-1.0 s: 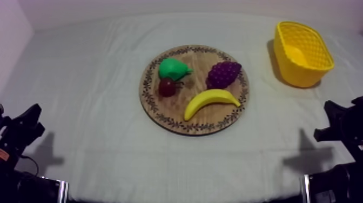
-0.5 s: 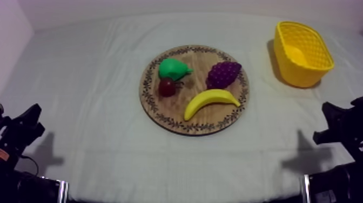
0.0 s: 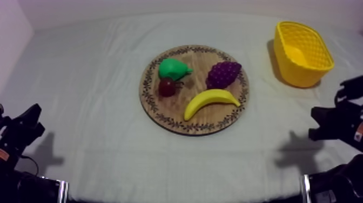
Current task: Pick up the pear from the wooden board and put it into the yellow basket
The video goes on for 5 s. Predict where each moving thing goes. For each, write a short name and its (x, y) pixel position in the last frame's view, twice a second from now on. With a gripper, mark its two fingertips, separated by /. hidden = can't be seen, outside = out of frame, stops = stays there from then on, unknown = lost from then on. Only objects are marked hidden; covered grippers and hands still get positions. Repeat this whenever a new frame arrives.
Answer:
green pear: (173, 69) (173, 69) (173, 69) (173, 69) (173, 69) (174, 70) (174, 70) (175, 68) (188, 55) (226, 33) (272, 12)
right gripper: (311, 112)/(314, 108) (289, 66)/(291, 62) (240, 58)/(237, 49) (190, 49)/(184, 36) (183, 56)/(181, 43) (175, 72)/(176, 54) (169, 79)/(173, 61) (170, 79)/(174, 61) (182, 65)/(188, 48) (216, 40)/(229, 24) (261, 15)/(278, 5)

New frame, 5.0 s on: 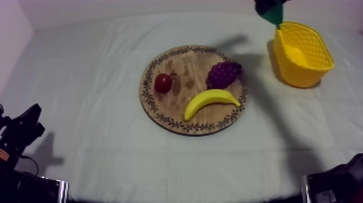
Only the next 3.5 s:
green pear: (272, 12) (310, 22) (312, 43) (308, 58) (307, 64) stops
right gripper: (261, 15)/(278, 5) (301, 21)/(317, 14) (304, 44)/(320, 37) (302, 36)/(323, 33) (307, 23)/(331, 24) (315, 28)/(336, 30) (319, 64)/(333, 64) (323, 101)/(329, 98)

